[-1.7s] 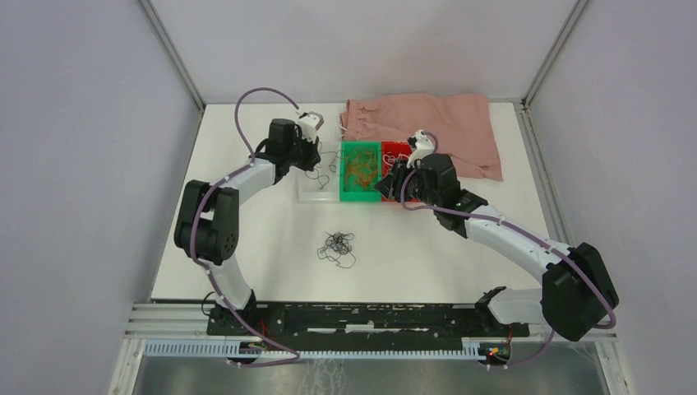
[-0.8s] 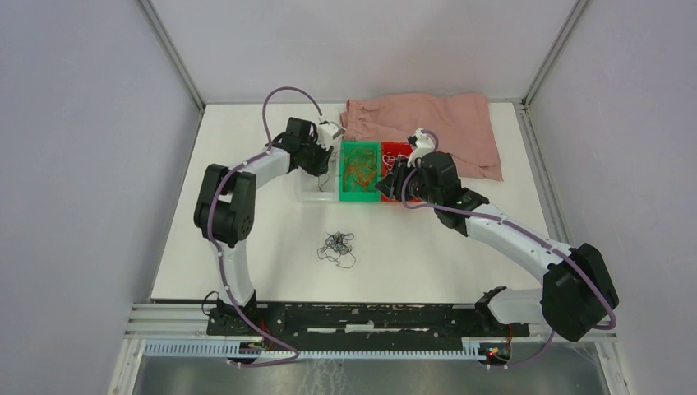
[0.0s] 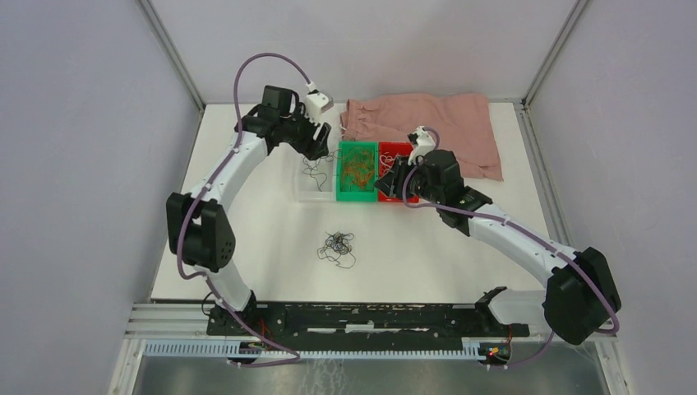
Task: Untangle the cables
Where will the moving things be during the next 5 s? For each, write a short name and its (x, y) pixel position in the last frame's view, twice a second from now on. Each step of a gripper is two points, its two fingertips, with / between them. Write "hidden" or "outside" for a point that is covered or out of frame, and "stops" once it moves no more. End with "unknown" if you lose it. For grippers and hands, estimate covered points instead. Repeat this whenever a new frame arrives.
thin black cable: (337, 249) (337, 249) (337, 249) (336, 246) (337, 237) (340, 228) (341, 224) (337, 212) (326, 186) (323, 201) (321, 207)
thin black cable: (338, 244) (338, 244) (338, 244) (337, 241) (337, 233) (339, 226) (341, 226) (338, 217) (328, 191) (325, 216) (323, 226)
robot's left gripper: (314, 140)/(328, 153) (323, 222)/(325, 234) (332, 232)/(329, 241) (331, 233)/(331, 234) (335, 216)/(335, 216) (332, 208)/(332, 208) (330, 206)/(330, 206) (326, 193)/(326, 193) (320, 158)/(320, 158) (312, 157)/(312, 157) (312, 158)/(312, 158)
robot's right gripper: (375, 183)/(383, 182) (371, 194)/(378, 194) (383, 205)/(389, 204) (389, 215)/(394, 214) (382, 211)/(392, 209) (344, 215)/(358, 207) (332, 214)/(343, 208) (330, 210)/(339, 205) (324, 211)/(335, 206) (342, 215)/(357, 206) (337, 217)/(352, 201)

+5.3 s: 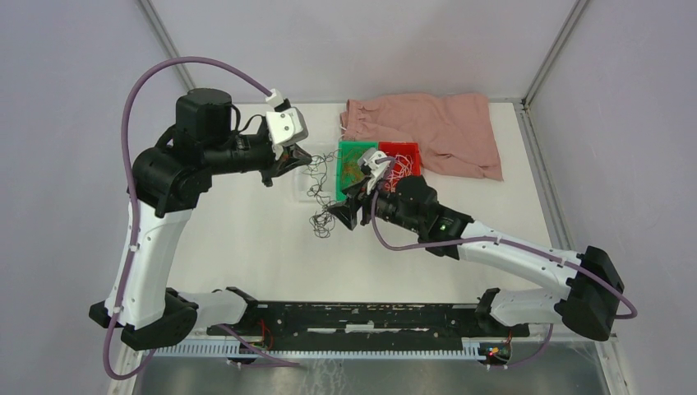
thin black cable: (321, 204) (328, 212) (337, 217) (337, 220) (333, 230) (321, 227) (316, 235) (327, 233) (310, 249) (312, 252) (314, 241)
thin black cable: (322, 223) (329, 219) (338, 215) (337, 219) (333, 229) (321, 229) (316, 237) (327, 234) (311, 251) (313, 252) (314, 243)
robot's left gripper: (313, 159)/(313, 159) (312, 160)/(312, 160) (306, 184)/(312, 206) (321, 196)/(328, 220) (331, 205)/(337, 219) (329, 210)/(330, 211) (322, 220)/(322, 220) (307, 210)/(310, 217) (315, 210)/(321, 235) (321, 225)/(321, 229) (318, 223)/(318, 223)
robot's right gripper: (328, 206)/(342, 191) (335, 200)/(336, 200) (337, 197)/(337, 197) (336, 200)/(336, 200) (332, 203)/(332, 203) (330, 202)/(330, 202) (335, 202)/(335, 202) (337, 211)/(337, 211) (325, 220)/(325, 220) (321, 227)/(321, 227) (330, 227)/(339, 212)

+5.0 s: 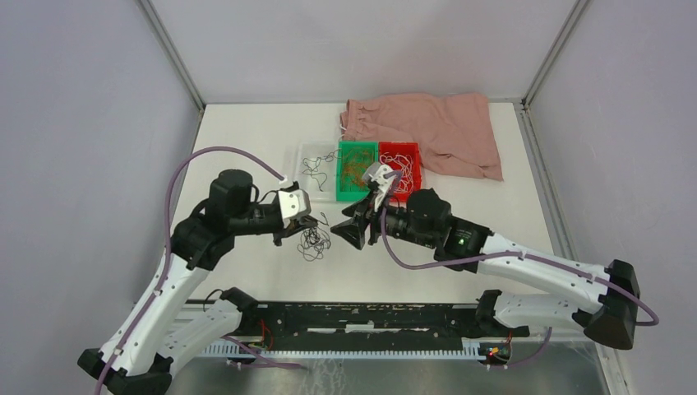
thin black cable: (314, 240) (319, 240) (321, 244) (319, 251) (322, 246) (321, 244) (318, 247) (316, 248) (320, 239) (329, 231) (312, 197)
thin black cable: (314, 242) (320, 242) (322, 246) (318, 253) (321, 250) (321, 248) (318, 249) (316, 249) (320, 242) (330, 242) (331, 277)
robot's left gripper: (318, 223)/(318, 223) (323, 218)/(323, 218) (329, 223)/(329, 223) (328, 229)/(328, 229) (328, 225)/(328, 225) (329, 224)/(329, 224) (329, 226)/(329, 226) (331, 222)/(331, 222) (334, 214)/(334, 214) (336, 190)/(336, 190) (321, 166)/(321, 166)
robot's right gripper: (331, 226)/(342, 211) (327, 217)/(339, 202) (313, 208)/(325, 195) (316, 227)/(324, 213) (339, 232)/(348, 216) (333, 224)/(343, 210) (316, 215)/(325, 204) (310, 232)/(314, 220) (292, 217)/(295, 212) (306, 222)/(313, 217) (328, 219)/(337, 215)

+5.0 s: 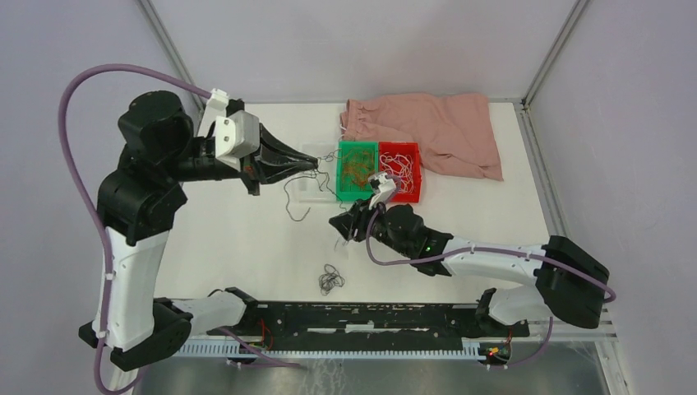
thin black cable: (310, 194) (305, 164) (291, 129) (281, 107) (284, 148) (304, 124) (317, 132) (321, 144) (310, 161) (310, 168) (312, 172)
robot's left gripper: (319, 163)/(319, 163) (289, 120)/(289, 120) (254, 57)/(254, 57) (250, 41)/(250, 41) (268, 50)/(268, 50) (277, 61)/(277, 61) (294, 80)/(294, 80) (300, 94)/(300, 94) (307, 95)/(307, 95) (309, 104)/(309, 104) (314, 118)/(314, 118)
robot's right gripper: (331, 218)/(340, 214) (343, 217)/(355, 213) (336, 226)/(355, 218) (358, 244)/(375, 227) (366, 253)/(386, 239) (366, 249)/(388, 236) (367, 245)/(390, 232) (371, 245)/(394, 232) stops

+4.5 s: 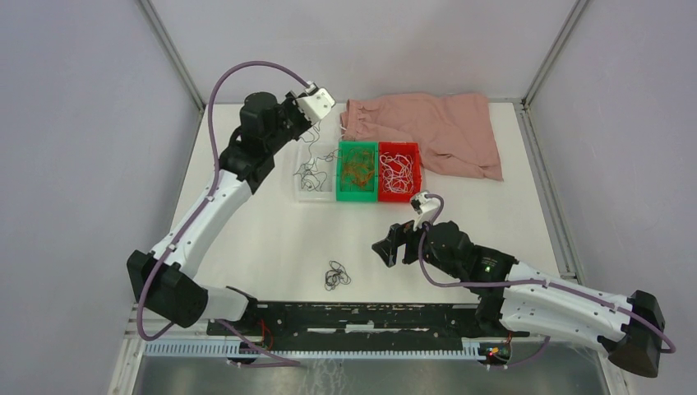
thin black cable: (337, 275) (337, 275) (337, 275) (337, 275) (337, 275) (337, 275) (337, 275) (335, 275) (331, 275) (323, 264) (316, 254)
robot's left gripper: (309, 104)/(309, 104) (314, 121)/(314, 121) (315, 151)/(315, 151) (316, 160)/(316, 160) (318, 155)/(318, 155) (316, 153)/(324, 162) (292, 108)/(312, 129) (292, 163)/(308, 184) (291, 167)/(304, 190) (296, 187)/(304, 208) (315, 214)/(315, 230)
robot's right gripper: (373, 245)/(396, 235) (374, 245)/(396, 235) (375, 247)/(398, 237) (376, 246)/(399, 236) (376, 246)/(399, 238) (377, 244)/(400, 237) (365, 244)/(388, 234) (347, 277)/(364, 262) (330, 271)/(339, 263) (329, 253)/(329, 253) (321, 244)/(321, 244)

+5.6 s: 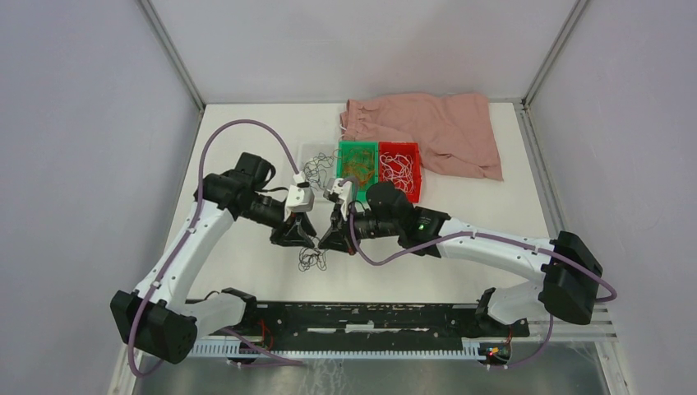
thin black cable: (313, 259) (310, 247) (314, 231) (316, 220) (319, 213) (326, 199) (330, 219) (327, 244) (325, 261) stops
robot's left gripper: (316, 236)/(315, 245) (317, 232)/(317, 232) (318, 210)/(318, 210) (320, 201)/(320, 201) (322, 185)/(322, 185) (319, 165)/(319, 165) (312, 132)/(312, 132) (285, 98)/(285, 98) (319, 231)/(318, 244) (313, 243)/(315, 254) (305, 252)/(308, 260)
robot's right gripper: (319, 245)/(319, 245) (317, 242)/(317, 241) (323, 217)/(338, 200) (319, 208)/(335, 194) (326, 208)/(339, 198) (333, 206)/(342, 201) (343, 210)/(354, 205) (352, 222)/(365, 217) (363, 226)/(380, 221) (375, 218)/(392, 215) (375, 220)/(392, 216)

